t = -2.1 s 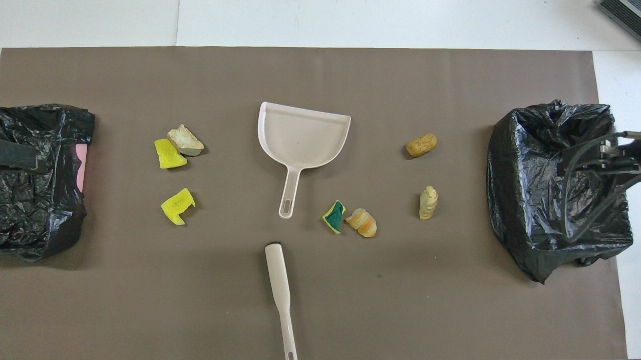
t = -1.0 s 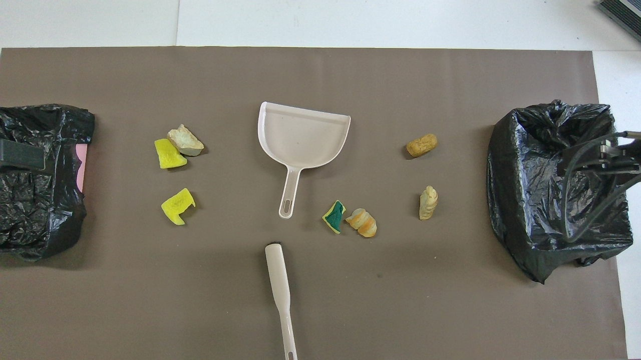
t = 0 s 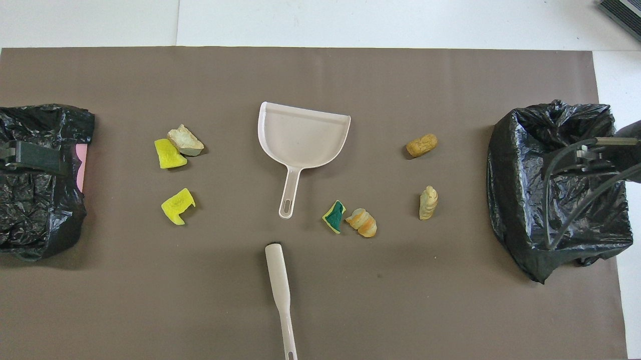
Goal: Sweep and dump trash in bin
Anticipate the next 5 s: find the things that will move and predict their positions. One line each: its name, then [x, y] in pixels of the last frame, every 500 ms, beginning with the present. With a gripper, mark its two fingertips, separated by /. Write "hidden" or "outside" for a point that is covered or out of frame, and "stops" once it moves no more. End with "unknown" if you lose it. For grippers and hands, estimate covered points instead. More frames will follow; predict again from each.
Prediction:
beige dustpan: [302, 146] [302, 146] [302, 146] [302, 146] [302, 146] [302, 146] [302, 146] [304, 146] [317, 140] [343, 120] [366, 125]
robot's left gripper: [61, 169]/[2, 176] [61, 169]/[2, 175] [61, 170]/[2, 175] [61, 174]/[2, 179] [63, 175]/[4, 180] [69, 178]/[12, 183] [72, 181]/[16, 185] [80, 189]/[25, 194] [113, 207]/[60, 213] [178, 246]/[127, 255] [252, 276]/[206, 290]
robot's right gripper: [602, 179]/[545, 175] [513, 164]/[463, 169] [441, 153]/[397, 158] [373, 159]/[333, 156] [332, 179]/[295, 171] [312, 196]/[276, 186] [309, 194]/[282, 187] [307, 192]/[285, 186] [305, 189]/[293, 186] [339, 168]/[325, 165] [393, 162]/[379, 165]

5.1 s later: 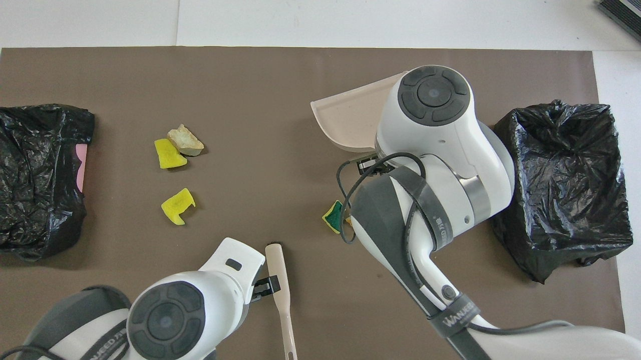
beige dustpan: [372, 126] [361, 150] [359, 168] [360, 178] [353, 186] [326, 198] [294, 208] [299, 210] stops
beige hand brush: [281, 302] [281, 302] [282, 302] [277, 299] [243, 276] [168, 223] [113, 180] [124, 149] [155, 163] [198, 200] [236, 235]
yellow sponge piece: [169, 154] [169, 154] [169, 154] [169, 154] [169, 154] [169, 154] [169, 154] [169, 154] [190, 169] [233, 201] [277, 234]
large toy croissant: [185, 141] [185, 141] [185, 141] [185, 141] [185, 141] [185, 141] [185, 141] [185, 141] [199, 146] [241, 177] [287, 212]
robot's left gripper: [265, 285]/[220, 300] [300, 314]/[261, 324] [313, 331]/[275, 338] [296, 333]/[285, 335] [265, 309]/[254, 311] [173, 259]/[160, 261] [114, 217]/[101, 216] [116, 169]/[104, 168] [149, 190]/[139, 186] [197, 227]/[188, 222] [229, 265]/[220, 260]
robot's right gripper: [399, 167]/[384, 171] [406, 179]/[395, 189] [411, 187]/[404, 200] [413, 188]/[408, 202] [410, 187]/[406, 200] [369, 198]/[367, 212] [342, 206]/[340, 219] [352, 207]/[350, 219] stops

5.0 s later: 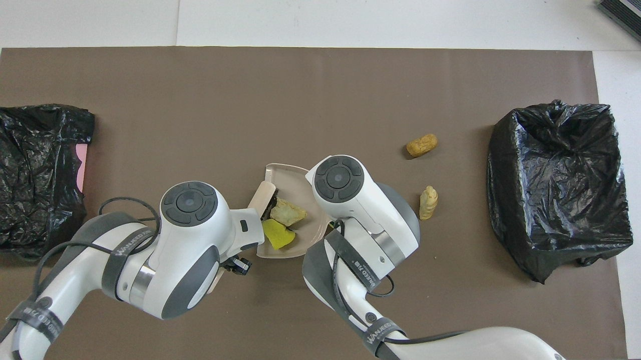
beige dustpan: [301, 211] [301, 211] [301, 211] [301, 211] [302, 211] [311, 210] [326, 198] [358, 185] [414, 178] [487, 174] [556, 181]
beige hand brush: [240, 235] [167, 233] [132, 230] [180, 238] [236, 247] [256, 256] [239, 261] [254, 281] [276, 294] [284, 291] [289, 290]
yellow sponge piece: [277, 234] [277, 234] [277, 234] [277, 234] [280, 234] [304, 232] [318, 222] [349, 210] [411, 203] [486, 199] [559, 205]
notched yellow sponge piece: hidden [186, 212] [188, 212] [204, 208] [262, 212] [284, 211] [292, 204] [322, 191] [383, 188] [457, 184] [528, 192]
large toy croissant: [287, 212] [288, 212] [288, 212] [289, 212] [292, 211] [315, 207] [328, 196] [358, 181] [416, 173] [487, 168] [558, 174]
robot's left gripper: [230, 264]/[221, 259] [172, 268]/[158, 269] [139, 261]/[126, 265] [189, 267]/[178, 268] [244, 278]/[233, 278] [261, 287]/[250, 286] [240, 292]/[228, 292] [265, 315]/[253, 316] [286, 324]/[275, 326] [295, 319]/[284, 321] [300, 318]/[290, 319]
robot's right gripper: [354, 209]/[353, 222] [354, 209]/[353, 222] [355, 209]/[353, 222] [355, 209]/[353, 222] [355, 209]/[354, 222] [362, 207]/[361, 220] [376, 197]/[374, 210] [414, 176]/[413, 190] [474, 162]/[477, 176] [553, 156]/[557, 169] [631, 152]/[635, 167]

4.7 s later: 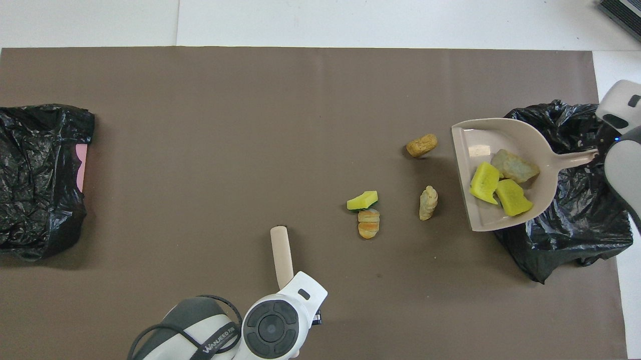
beige dustpan: [515, 172] [575, 185] [611, 190] [623, 182] [628, 179] [634, 177] [629, 182] [635, 189] [628, 184] [565, 172] [495, 158]
yellow sponge piece: [514, 197] [581, 209] [617, 213] [599, 203] [598, 196] [616, 192] [586, 194] [587, 185] [589, 186] [589, 186] hidden
notched yellow sponge piece: [485, 183] [549, 196] [583, 202] [566, 199] stops
large toy croissant: [514, 166] [579, 178] [612, 183] [586, 177] [559, 171] [543, 168] [540, 167] [540, 167] [540, 167] hidden hidden
robot's left gripper: [297, 318]/[286, 320] [301, 318]/[289, 319] [302, 285]/[263, 291] [239, 226]/[198, 237] [168, 214]/[125, 219] [104, 200]/[56, 201] [66, 195]/[9, 193] [43, 187]/outside [41, 191]/outside [38, 218]/outside [38, 218]/outside
robot's right gripper: [581, 152]/[585, 166] outside outside outside outside outside outside outside outside outside [571, 177]/[565, 192]

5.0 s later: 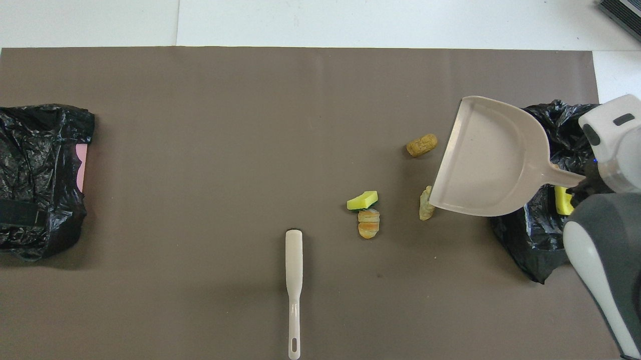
beige dustpan: [499, 159] [427, 146] [369, 146] [325, 147] [307, 147] stops
robot's left gripper: [38, 218]/outside [38, 218]/outside [38, 218]/outside [37, 219]/outside [37, 219]/outside [37, 219]/outside [44, 173]/outside [138, 116]/[86, 120] [250, 131]/[204, 139] [310, 170]/[271, 175] [316, 187]/[279, 190]
robot's right gripper: [577, 176]/[571, 192] [490, 190]/[479, 201] [393, 200]/[380, 205] [335, 191]/[322, 192] [311, 185]/[295, 184] [329, 189]/[291, 187] [330, 226]/[290, 226] [327, 280]/[287, 281] [322, 307]/[284, 308] [316, 308]/[291, 309] [313, 312]/[289, 313]

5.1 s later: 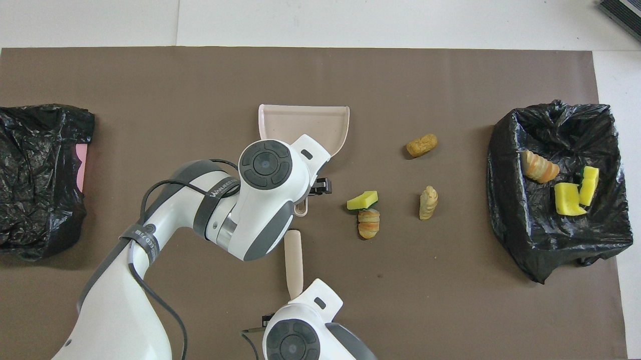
beige dustpan: [303, 147] [303, 147] [292, 128] [252, 110] [233, 151] [250, 201] [264, 217] [265, 216] [266, 212] [277, 199] [284, 197]
beige hand brush: [295, 292] [297, 295] [319, 290] [387, 255] [448, 230] [446, 231] [403, 239] [336, 249] [309, 251] [381, 202] [460, 161]
green and yellow sponge piece: [363, 201] [363, 201] [363, 201] [363, 201] [363, 201] [363, 201] [361, 201] [288, 208] [266, 191] [270, 175] [275, 173]
orange striped toy croissant: [369, 224] [369, 224] [369, 224] [369, 224] [369, 224] [369, 224] [369, 224] [313, 233] [279, 233] [285, 219] [291, 218]
small pale toy croissant: [429, 202] [429, 202] [429, 202] [429, 202] [429, 202] [429, 202] [388, 196] [314, 201] [278, 203] [280, 190] [285, 188]
robot's left gripper: [318, 189]/[281, 192] [311, 191]/[291, 192] [293, 175]/[281, 174] [227, 157]/[213, 151] [178, 189]/[170, 177] [189, 228]/[185, 215] [208, 240]/[205, 227] [210, 240]/[207, 227] [214, 239]/[210, 226] [228, 230]/[222, 220] [236, 233]/[230, 222]
robot's right gripper: [312, 314]/[288, 315] [304, 322]/[294, 322] [321, 324]/[310, 324] [396, 287]/[384, 285] [457, 258]/[446, 255] [451, 259]/[441, 257] [407, 267]/[397, 267] [345, 274]/[335, 274] [308, 286]/[297, 287] [390, 227]/[379, 228] [477, 186]/[467, 188]

